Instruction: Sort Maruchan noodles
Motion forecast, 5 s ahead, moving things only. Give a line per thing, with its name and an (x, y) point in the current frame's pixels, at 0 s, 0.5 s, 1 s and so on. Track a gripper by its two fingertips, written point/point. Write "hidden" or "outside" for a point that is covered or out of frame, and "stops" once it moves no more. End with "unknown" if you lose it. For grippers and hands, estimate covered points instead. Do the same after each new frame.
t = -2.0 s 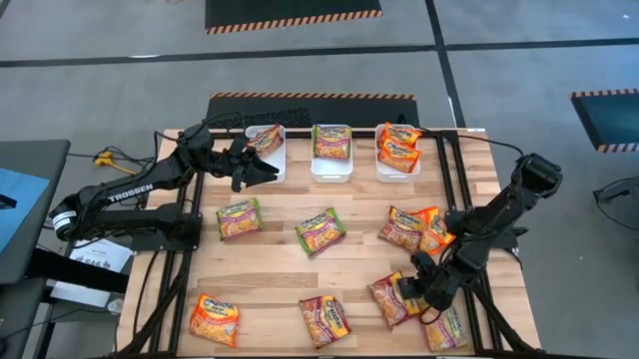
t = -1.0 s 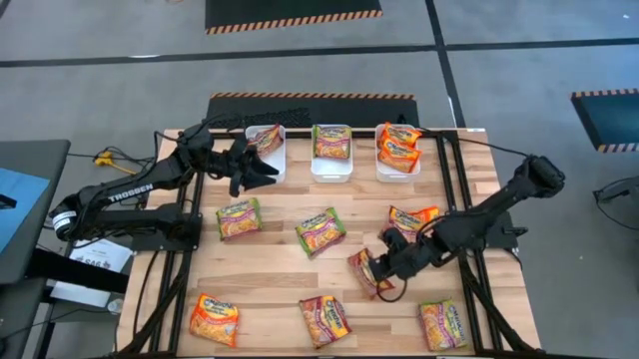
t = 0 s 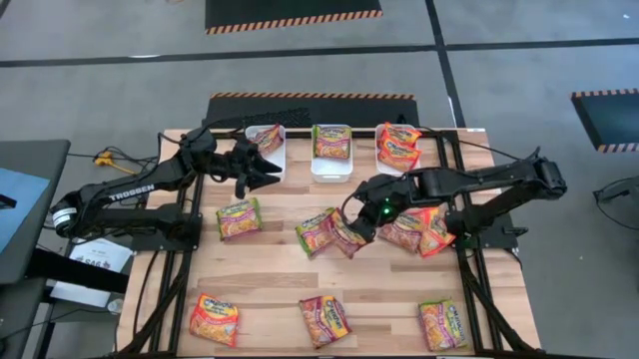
dark red noodle packet: (342, 233) (344, 233) (337, 233) (336, 226) (337, 222) (340, 223) (342, 224) (330, 202) (304, 157) (277, 136) (266, 141)
robot's left gripper: (282, 170)/(280, 177) (282, 166)/(280, 175) (292, 175)/(290, 183) (306, 186)/(302, 193) (326, 195)/(321, 202) (341, 208)/(335, 214) (338, 214)/(337, 215) (332, 196)/(332, 197) (303, 145)/(303, 145) (273, 132)/(274, 132) (260, 140)/(261, 140)
robot's right gripper: (349, 229)/(349, 229) (350, 230)/(350, 230) (342, 230)/(342, 230) (342, 217)/(342, 217) (342, 217)/(342, 217) (344, 218)/(344, 218) (343, 216)/(344, 215) (341, 198)/(342, 195) (355, 162)/(353, 157) (353, 160)/(353, 154) (350, 158)/(351, 153)

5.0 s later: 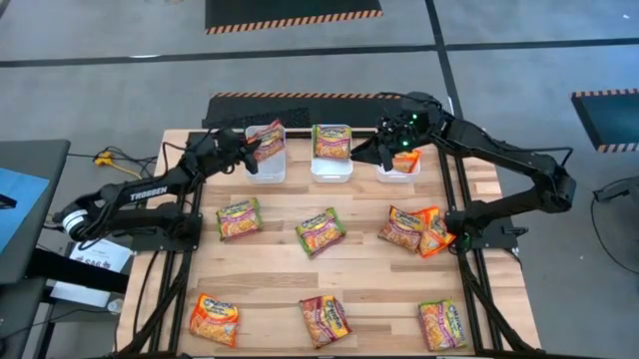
robot's left gripper: (260, 140)/(261, 140) (258, 138)/(258, 138) (265, 136)/(266, 137) (266, 138)/(270, 140) (259, 131)/(266, 135) (255, 125)/(260, 128) (272, 162)/(276, 165) (261, 159)/(266, 163) (270, 169)/(274, 172) (259, 164)/(264, 167) (257, 147)/(262, 151)

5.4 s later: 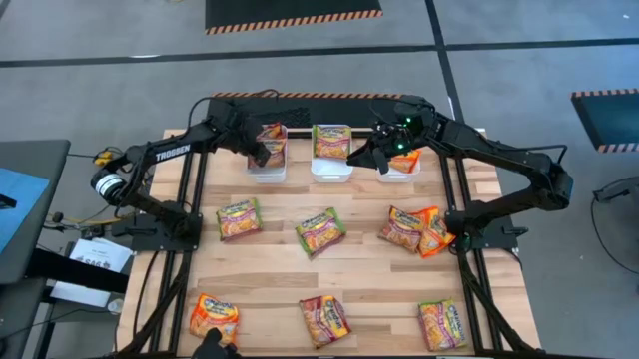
robot's left gripper: (266, 148)/(270, 152) (278, 131)/(282, 135) (292, 123)/(294, 128) (285, 155)/(286, 161) (273, 181)/(275, 187) (248, 206)/(249, 213) (238, 223)/(238, 231) (238, 223)/(239, 232) (248, 207)/(252, 214) (251, 197)/(256, 203) (251, 196)/(256, 202)
robot's right gripper: (346, 163)/(347, 158) (347, 164)/(347, 158) (345, 160)/(346, 154) (341, 174)/(339, 161) (349, 204)/(345, 195) (345, 232)/(346, 225) (335, 249)/(343, 241) (321, 238)/(328, 230) (307, 215)/(306, 202) (309, 223)/(305, 210) (316, 227)/(313, 214)

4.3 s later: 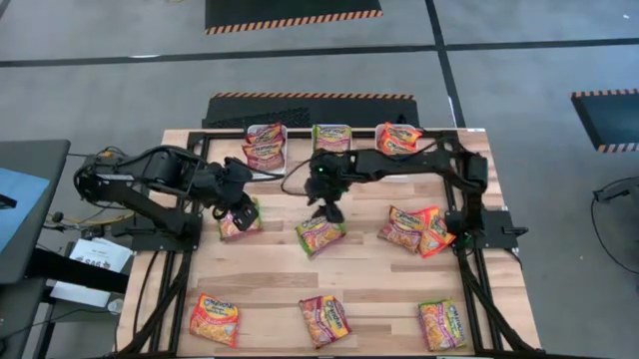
green noodle packet: (321, 232) (321, 233) (321, 233) (322, 235) (320, 236) (328, 223) (331, 208) (331, 183) (331, 157) (332, 142) (332, 145)
robot's right gripper: (311, 218)/(307, 205) (310, 224)/(307, 212) (318, 224)/(315, 211) (321, 227)/(319, 215) (323, 225)/(323, 224) (328, 214)/(328, 214) (328, 196)/(328, 195) (331, 134)/(331, 134) (334, 124)/(334, 124) (332, 130)/(332, 129) (331, 137)/(331, 137)

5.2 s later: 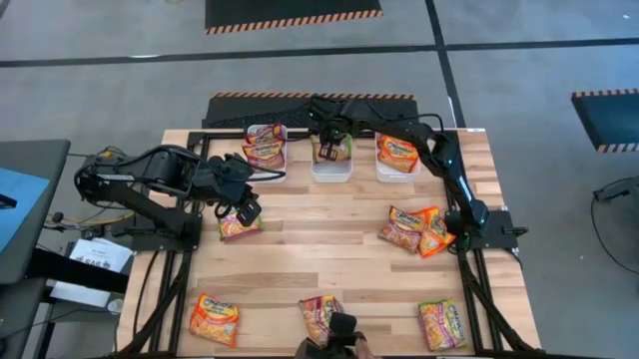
robot's left gripper: (253, 189)/(258, 196) (253, 189)/(258, 196) (253, 189)/(258, 196) (253, 189)/(258, 196) (253, 189)/(258, 196) (253, 187)/(258, 194) (253, 187)/(258, 194) (253, 189)/(258, 195) (244, 191)/(248, 198) (235, 196)/(239, 205) (236, 196)/(240, 205)
robot's right gripper: (329, 138)/(330, 135) (337, 144)/(340, 134) (333, 166)/(337, 159) (332, 163)/(336, 156) (337, 166)/(341, 160) (335, 161)/(339, 155) (334, 158)/(339, 151) (346, 156)/(351, 149) (351, 162)/(356, 156) (390, 190)/(397, 183) (421, 217)/(430, 212)

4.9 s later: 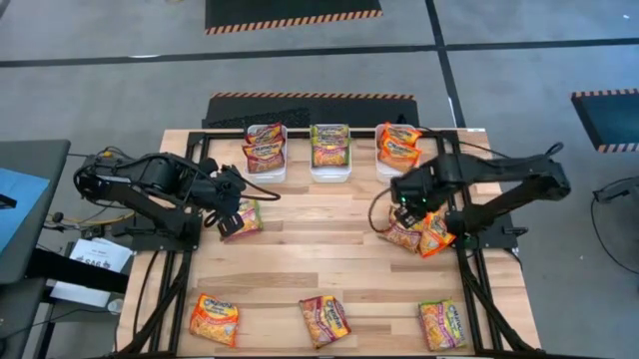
orange noodle packet: (431, 231) (431, 231) (431, 231) (431, 231) (433, 232) (434, 233) (431, 229) (427, 222) (407, 173) (402, 150) (401, 153)
robot's left gripper: (236, 196)/(240, 205) (236, 197)/(240, 205) (236, 197)/(240, 206) (236, 197)/(240, 206) (236, 197)/(240, 205) (236, 197)/(240, 205) (236, 197)/(240, 206) (237, 197)/(240, 206) (243, 185)/(246, 194) (247, 153)/(253, 161) (242, 140)/(249, 147)
robot's right gripper: (418, 213)/(427, 207) (428, 227)/(439, 221) (429, 238)/(442, 233) (427, 242)/(440, 237) (427, 246)/(440, 241) (433, 246)/(435, 245) (433, 242)/(434, 242) (436, 230)/(436, 230) (417, 185)/(417, 185) (416, 148)/(416, 148) (411, 150)/(411, 150)

